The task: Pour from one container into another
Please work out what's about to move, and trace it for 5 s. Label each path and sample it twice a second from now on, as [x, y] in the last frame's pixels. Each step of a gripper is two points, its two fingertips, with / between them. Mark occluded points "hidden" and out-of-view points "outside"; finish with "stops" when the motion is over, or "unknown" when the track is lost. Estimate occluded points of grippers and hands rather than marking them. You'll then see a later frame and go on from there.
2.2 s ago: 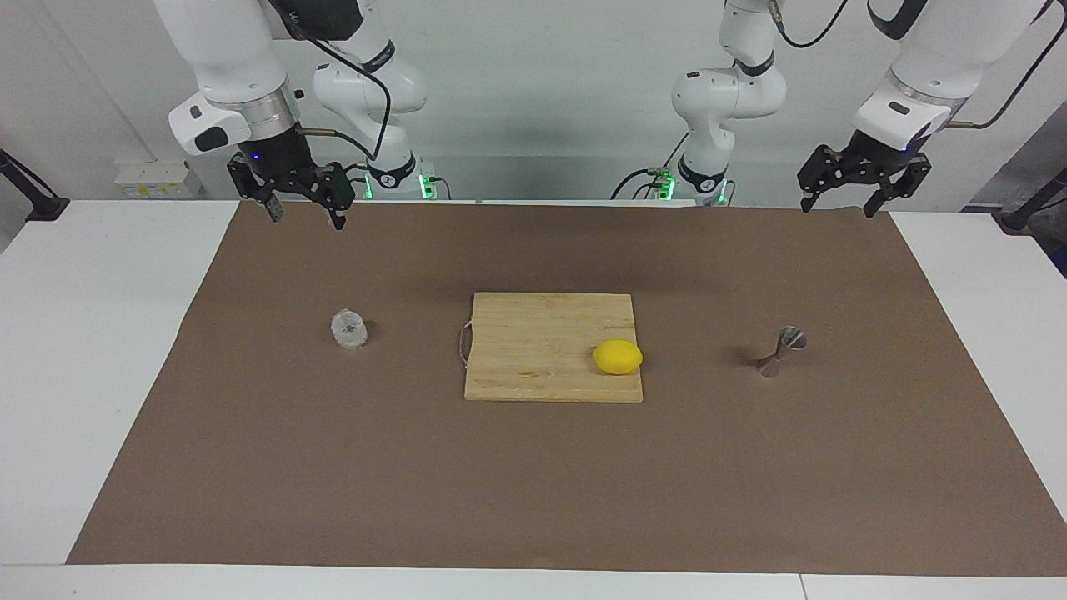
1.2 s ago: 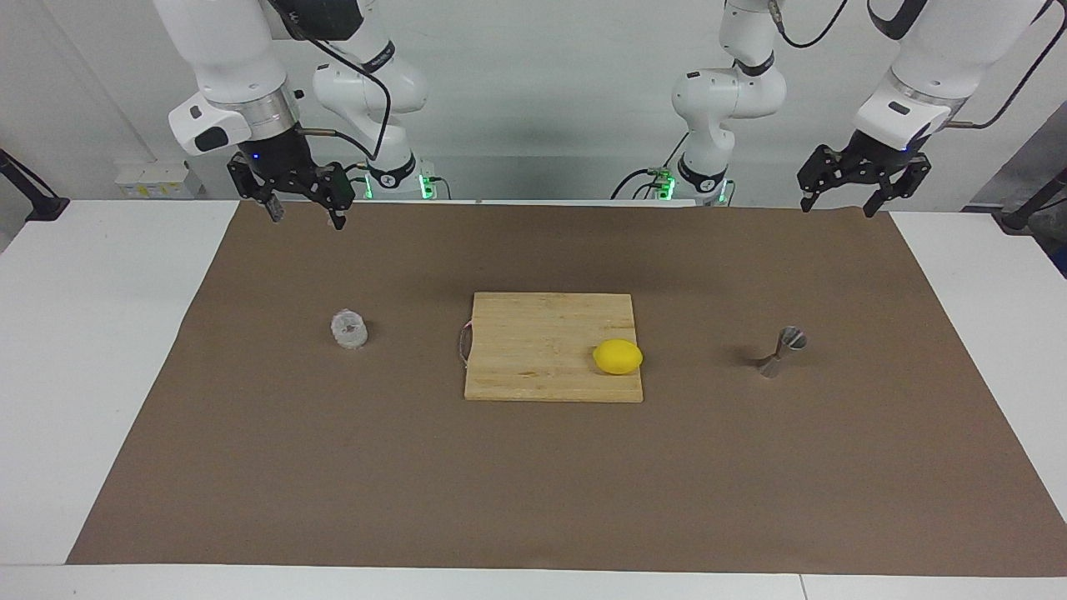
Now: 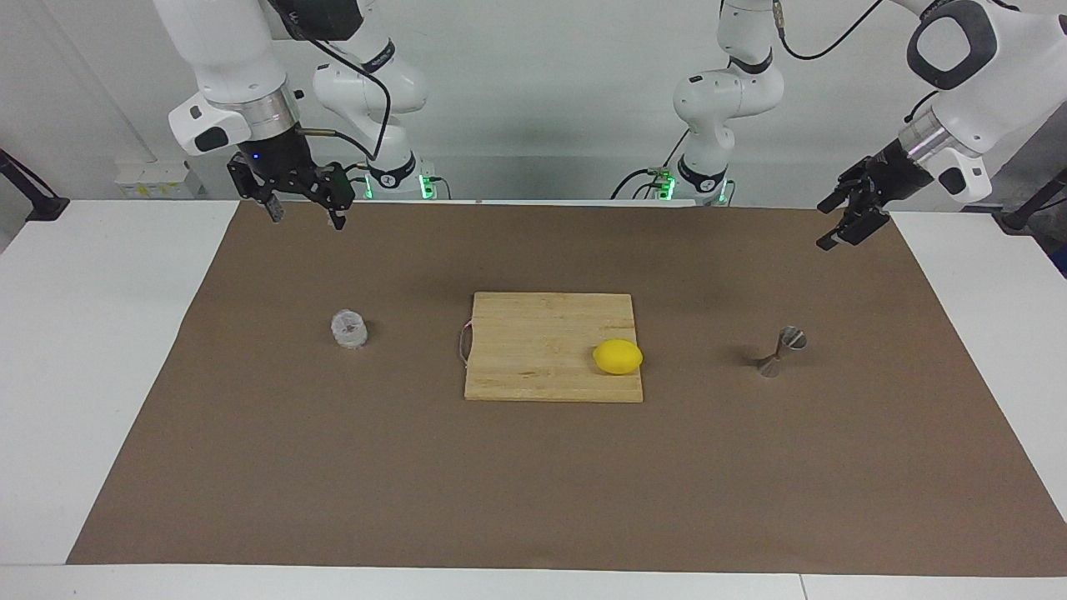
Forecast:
robot's left gripper: [824, 244]/[824, 210] [823, 280]/[814, 243] [848, 300]/[825, 262] [859, 340]/[825, 303] [829, 352]/[798, 315] [803, 363]/[773, 328] [803, 370]/[770, 336] [802, 375]/[767, 341] [795, 374]/[763, 342] [787, 373]/[761, 348] [777, 366]/[769, 359]

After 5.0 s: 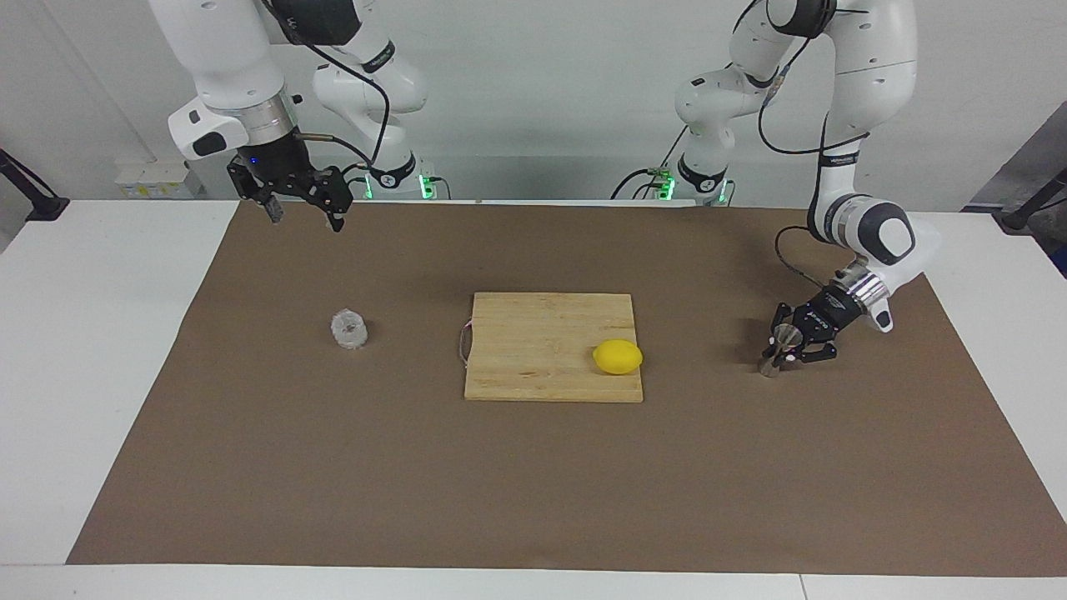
metal jigger: [780, 352] [779, 352] [770, 345] [727, 332] [672, 324] [604, 315] [581, 313] [566, 316] [549, 318] stops
robot's left gripper: [777, 366]/[769, 359] [775, 365]/[767, 357] [771, 364]/[763, 355] [723, 350]/[715, 340] [657, 344]/[650, 335] [597, 335]/[590, 326] [574, 337]/[568, 328] [554, 336]/[548, 327] [543, 337]/[538, 329] stops

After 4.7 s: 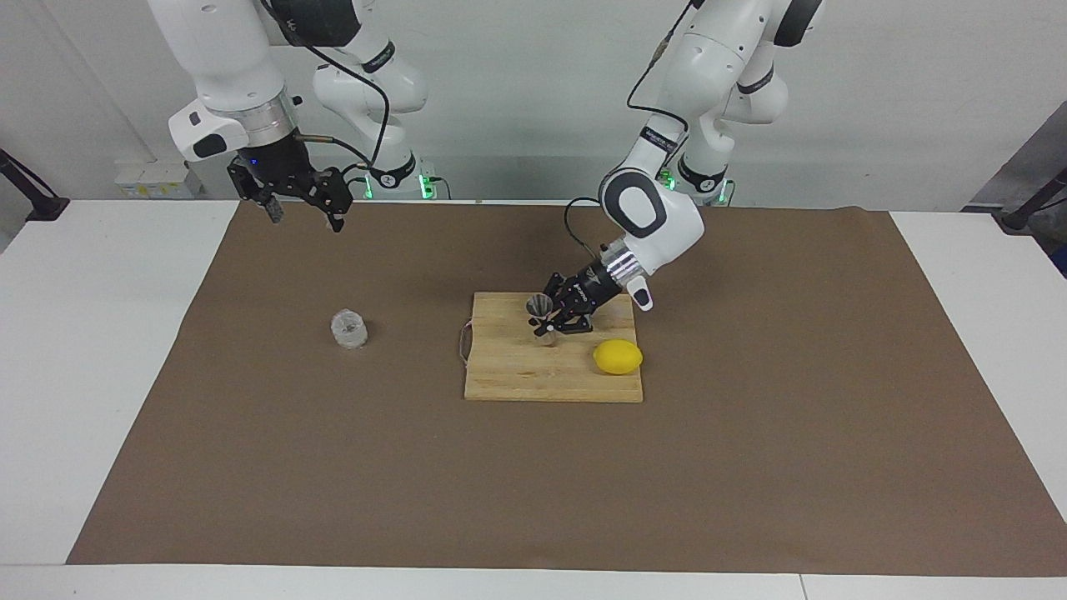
robot's left gripper: [537, 338]/[533, 329] [539, 341]/[535, 333] [541, 342]/[536, 334] [543, 346]/[533, 327] [553, 352]/[534, 319] [565, 356]/[544, 324] [581, 350]/[559, 320] [609, 349]/[586, 322] [628, 349]/[610, 323] [658, 340]/[650, 315] [693, 318]/[705, 295]
robot's right gripper: [281, 219]/[337, 227] [281, 219]/[337, 227] [281, 219]/[337, 227] [281, 219]/[337, 227] [281, 219]/[337, 227] [287, 218]/[337, 233] [293, 217]/[328, 242] [293, 230]/[308, 264] [291, 252]/[289, 291] [298, 268]/[289, 309] [311, 284]/[301, 323]

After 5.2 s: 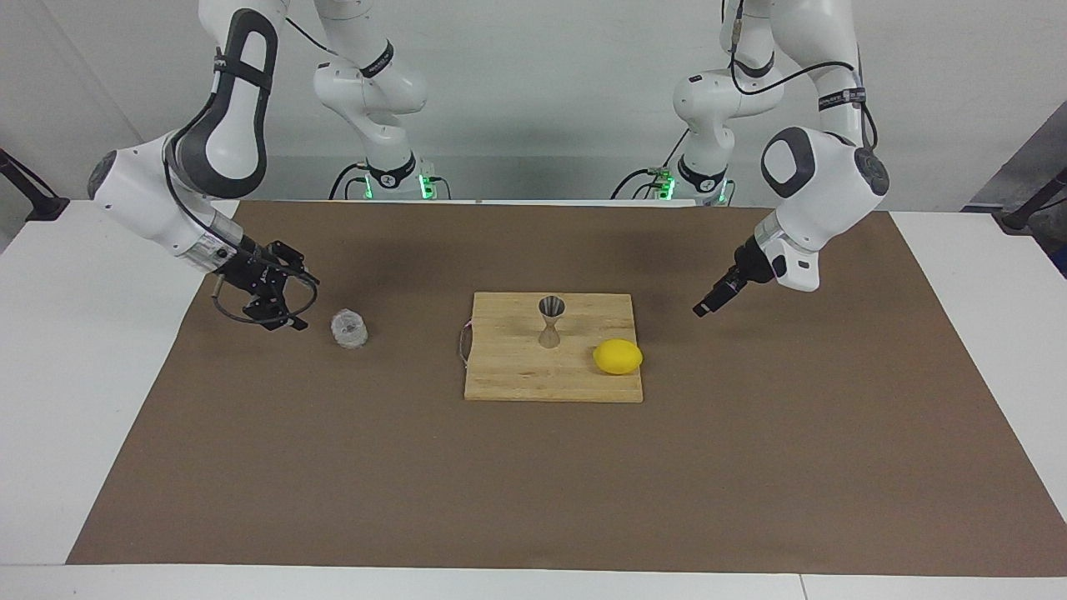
robot's left gripper: [699, 314]/[717, 292] [737, 302]/[771, 288] [790, 284]/[832, 274] [834, 253]/[884, 249] [831, 233]/[887, 232] [824, 223]/[881, 225] [803, 217]/[861, 221] stops
robot's right gripper: [317, 288]/[306, 327] [328, 299]/[317, 336] [343, 301]/[331, 337] [347, 310]/[333, 345] [351, 312]/[336, 348] [358, 312]/[342, 347] [361, 312]/[345, 347] [364, 313]/[348, 348] [364, 313]/[348, 348] [365, 322]/[355, 344] [365, 323]/[355, 343]

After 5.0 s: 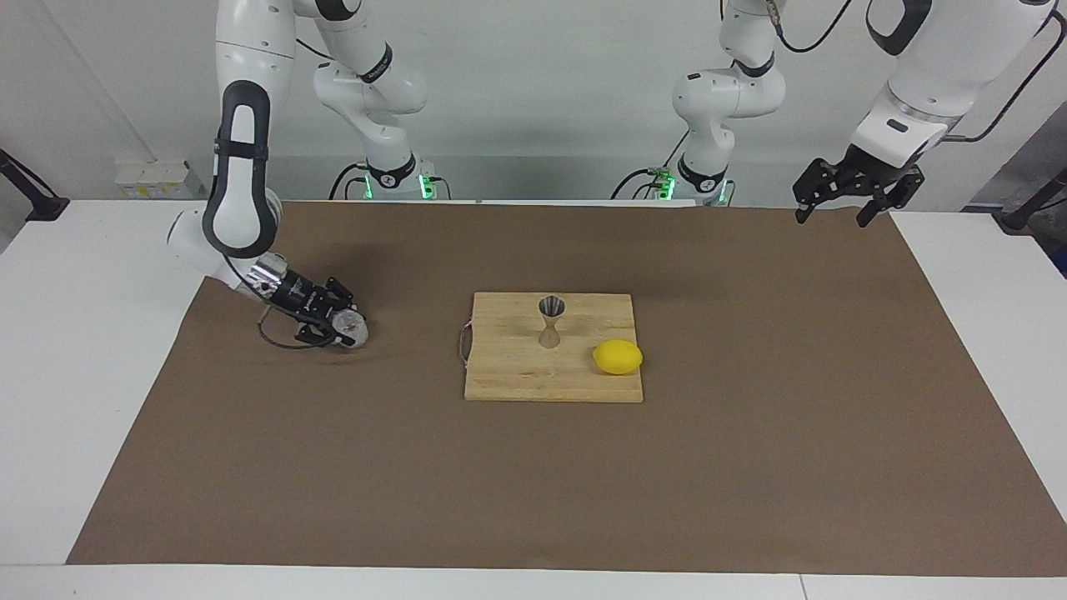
small clear glass: [350, 328] [347, 327] [350, 322] [366, 316] [390, 310] [419, 304] [452, 297] [500, 289] [515, 293] [522, 295] [523, 304]
robot's right gripper: [365, 323]/[355, 343] [362, 322]/[352, 342] [367, 317]/[356, 338] [380, 310]/[371, 333] [399, 305]/[393, 328] [430, 297]/[425, 320] [469, 289]/[464, 312] [510, 284]/[507, 305] [523, 287]/[523, 307] [522, 293]/[525, 313] [523, 301]/[528, 320]

